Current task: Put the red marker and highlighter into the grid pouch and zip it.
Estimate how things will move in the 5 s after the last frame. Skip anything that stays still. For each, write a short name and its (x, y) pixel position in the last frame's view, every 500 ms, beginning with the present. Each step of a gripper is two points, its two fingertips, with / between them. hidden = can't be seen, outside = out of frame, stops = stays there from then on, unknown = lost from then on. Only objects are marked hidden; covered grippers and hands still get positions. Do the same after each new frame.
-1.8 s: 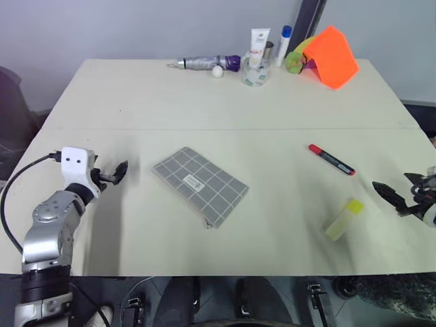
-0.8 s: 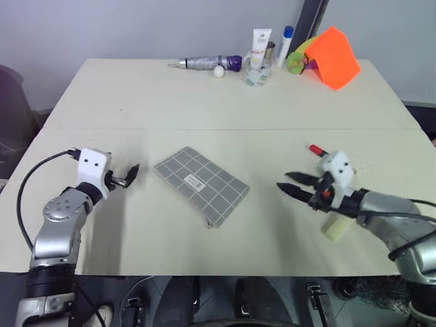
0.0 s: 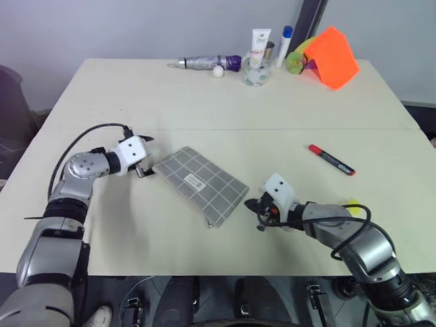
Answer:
gray grid zipper pouch: (200, 186) (202, 180) (204, 174) (210, 164) (211, 166) (209, 170) (205, 171) (203, 170) (211, 163) (225, 154) (232, 152)
left gripper: (162, 166)/(154, 139) (169, 171)/(164, 153) (176, 176)/(174, 166) (187, 177)/(185, 170) (186, 193)/(179, 176) (169, 195)/(162, 172) (168, 189)/(166, 166) (178, 188)/(180, 172) (188, 178)/(185, 173) (202, 169)/(199, 168) (210, 167)/(207, 166)
right gripper: (244, 204)/(247, 201) (246, 190)/(249, 187) (248, 176)/(251, 174) (254, 164)/(257, 162) (258, 159)/(261, 157) (252, 159)/(255, 156) (244, 159)/(246, 157) (240, 159)/(243, 156) (250, 150)/(255, 146) (256, 150)/(273, 141) (267, 146)/(275, 141)

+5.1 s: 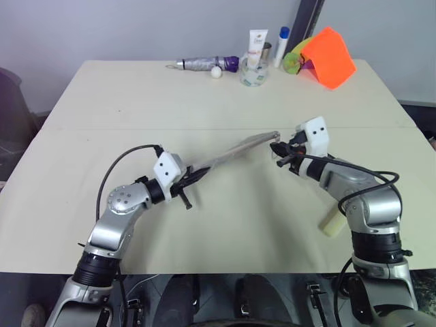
gray grid zipper pouch: (233, 152) (245, 151) (258, 148) (270, 144) (269, 142) (275, 143) (275, 143) (272, 142) stops
yellow highlighter: (342, 218) (342, 218) (342, 218) (342, 218) (344, 219) (346, 220) (343, 197) (324, 166) (305, 158) (311, 155) (318, 154)
left gripper: (211, 167)/(207, 166) (223, 169)/(219, 168) (233, 167)/(230, 165) (244, 164)/(240, 162) (243, 161)/(239, 159) (246, 162)/(242, 160) (246, 162)/(243, 160) (243, 161)/(240, 159) stops
right gripper: (270, 144)/(273, 142) (246, 161)/(249, 159) (244, 169)/(248, 159) (241, 176)/(247, 159) (316, 194)/(336, 179) (337, 213)/(361, 199) (336, 201)/(353, 189) (321, 176)/(335, 164) (302, 168)/(316, 157) (308, 166)/(322, 155) (314, 166)/(328, 154)

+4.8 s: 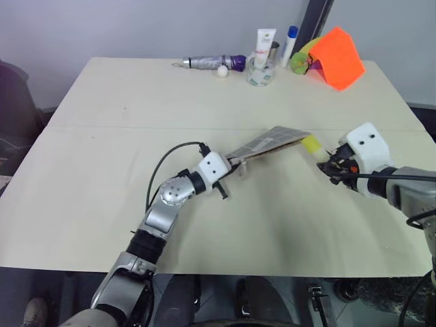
gray grid zipper pouch: (270, 143) (269, 144) (269, 145) (270, 146) (269, 154) (267, 172) (264, 175) (258, 155) (253, 143) (255, 144) (258, 146)
red-capped black marker: hidden hidden (336, 161) (336, 161) (336, 161) (336, 161) (336, 161) (336, 161) (335, 161) (324, 158) (302, 157)
yellow highlighter: (321, 153) (313, 156) (310, 158) (310, 158) (307, 160) hidden hidden (270, 160) (265, 143) (266, 144) (268, 146)
left gripper: (241, 162)/(238, 160) (242, 164)/(239, 162) (242, 166)/(239, 163) (242, 166)/(239, 163) (242, 171)/(240, 168) (243, 186)/(244, 181) (240, 187)/(240, 182) (231, 169)/(229, 165) (227, 159)/(224, 157) (228, 159)/(225, 157) (230, 161)/(227, 158)
right gripper: (317, 164)/(331, 153) (310, 168)/(324, 156) (307, 169)/(322, 157) (307, 169)/(321, 157) (299, 177)/(312, 165) (287, 192)/(296, 180) (288, 193)/(301, 175) (311, 176)/(331, 154) (329, 170)/(343, 161) (327, 169)/(334, 164) (310, 169)/(317, 161)

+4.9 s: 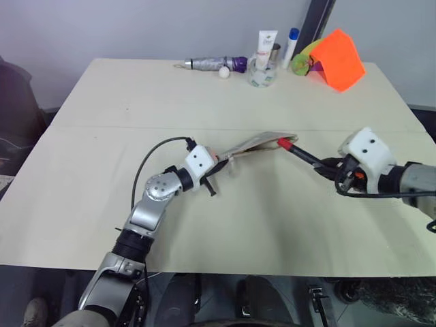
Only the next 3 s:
gray grid zipper pouch: (258, 144) (261, 150) (265, 156) (266, 153) (268, 130) (265, 125) (266, 136)
red-capped black marker: (307, 156) (283, 162) (264, 167) hidden hidden hidden hidden
yellow highlighter: (268, 145) (268, 152) (268, 157) hidden hidden hidden hidden
left gripper: (229, 159)/(226, 157) (234, 165)/(232, 162) (238, 171)/(237, 166) (239, 168)/(237, 164) (242, 149)/(238, 147) (240, 144)/(237, 142) (240, 149)/(237, 148)
right gripper: (314, 168)/(322, 160) (295, 171)/(299, 164) (280, 172)/(285, 160) (278, 164)/(292, 134) (245, 158)/(261, 139) (263, 139)/(268, 133) (327, 106)/(329, 102)

